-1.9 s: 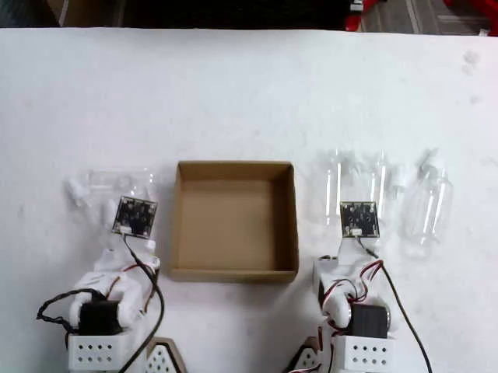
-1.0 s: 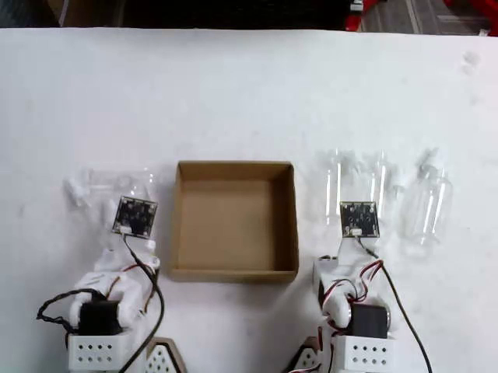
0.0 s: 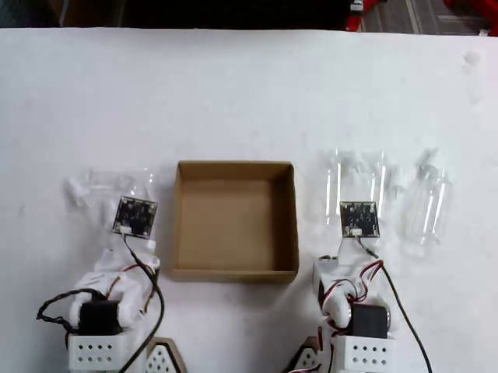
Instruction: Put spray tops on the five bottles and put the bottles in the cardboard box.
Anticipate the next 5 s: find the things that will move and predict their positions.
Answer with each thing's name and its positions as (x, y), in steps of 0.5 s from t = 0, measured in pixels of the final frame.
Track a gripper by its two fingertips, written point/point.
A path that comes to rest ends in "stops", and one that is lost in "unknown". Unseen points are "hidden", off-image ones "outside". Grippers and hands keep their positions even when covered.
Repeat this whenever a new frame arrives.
white spray top with tube: (79, 197) (79, 197) (79, 197) (79, 197) (79, 197) (79, 197) hidden (79, 197) (79, 197) (79, 197) (59, 171)
left gripper: (129, 219)/(135, 221) (129, 219)/(135, 221) (130, 219)/(136, 221) (124, 217)/(131, 219) (97, 209)/(103, 209) (70, 200)/(76, 199) (45, 167)/(54, 167) (57, 168)/(76, 159) (63, 181)/(82, 172) (70, 187)/(86, 181) (51, 154)/(64, 148)
right gripper: (349, 221)/(355, 221) (349, 221)/(355, 221) (349, 221)/(355, 221) (345, 220)/(351, 220) (328, 213)/(334, 213) (311, 206)/(317, 207) stops

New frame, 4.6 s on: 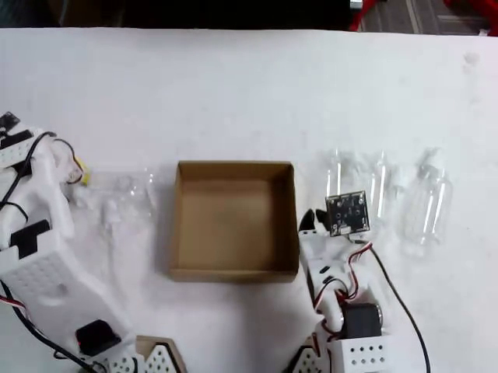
white spray top with tube: (79, 197) (53, 164) (28, 131) (48, 164) (66, 194) (70, 197) hidden hidden hidden hidden hidden
left gripper: (72, 188)/(86, 183) (45, 146)/(58, 139) (19, 103)/(30, 96) (41, 141)/(51, 137) (61, 177)/(73, 175) (68, 167)/(89, 169) (85, 159)/(111, 164) (100, 173)/(128, 178) (114, 186)/(146, 193) (117, 186)/(135, 190) (115, 186)/(132, 191)

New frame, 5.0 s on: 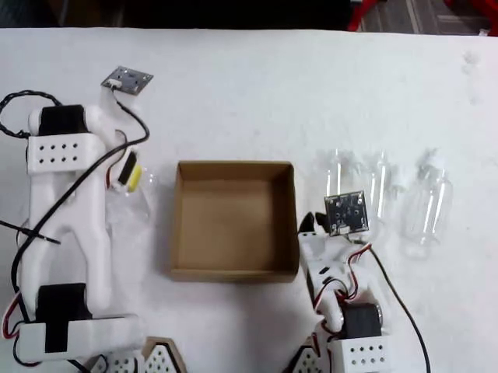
small clear bottle: (132, 200) (153, 195) (174, 190) (195, 184) (195, 185) (193, 171) (195, 163) (221, 200) (235, 240) (232, 242) (231, 217)
left gripper: (115, 186)/(132, 191) (140, 179)/(156, 185) (164, 173)/(180, 179) (188, 166)/(204, 173) (189, 166)/(205, 174) (186, 151)/(202, 158) (183, 154)/(196, 164) (196, 171)/(208, 182) (199, 185)/(215, 199) (182, 202)/(212, 212) (171, 224)/(206, 235)

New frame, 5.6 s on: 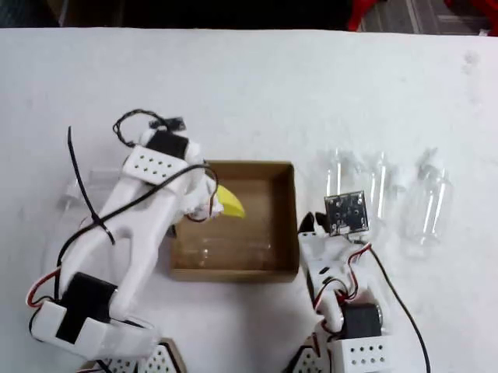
small clear bottle: (233, 253) (232, 231) (230, 216) (227, 224) (224, 232) (222, 235) stops
left gripper: (173, 235)/(244, 217) (179, 231)/(246, 210) (185, 225)/(249, 203) (192, 209)/(252, 195) (198, 193)/(255, 187) (198, 187)/(238, 186) (195, 189)/(216, 193) (189, 197)/(218, 196) (177, 213)/(216, 197) (177, 218)/(227, 196) (183, 222)/(232, 197)

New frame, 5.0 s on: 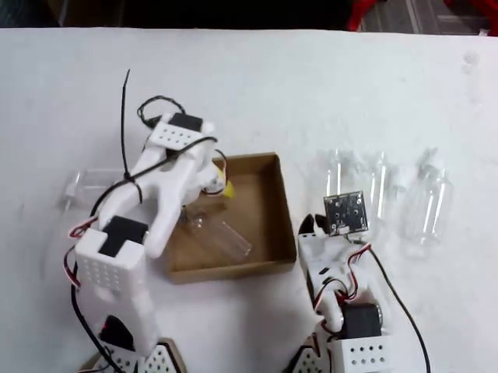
small clear bottle: (222, 236) (219, 228) (211, 213) (204, 197) (182, 202) (187, 171) (184, 179) (189, 189) (191, 204) stops
left gripper: (183, 222)/(232, 197) (186, 204)/(228, 183) (187, 171)/(220, 158) (188, 138)/(211, 132) (179, 135)/(198, 137) (167, 130)/(188, 131) (172, 150)/(191, 155) (177, 156)/(200, 161) (179, 161)/(210, 166) (158, 150)/(188, 154) (107, 132)/(134, 134)

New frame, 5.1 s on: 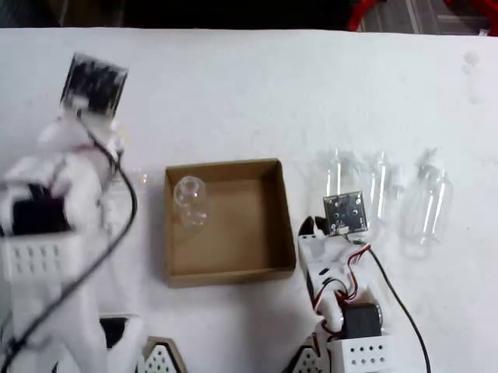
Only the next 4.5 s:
large clear bottle: (117, 185) (117, 185) (117, 185) (113, 174) (108, 161) (120, 169) (138, 183) (143, 192) (177, 207) (195, 212)
left gripper: (97, 128)/(123, 130) (114, 142)/(133, 158) (130, 156)/(143, 186) (128, 150)/(138, 181) (120, 138)/(130, 168) (120, 144)/(147, 164) (122, 155)/(171, 162) (128, 162)/(177, 172) (170, 185)/(216, 190) (189, 194)/(227, 201)

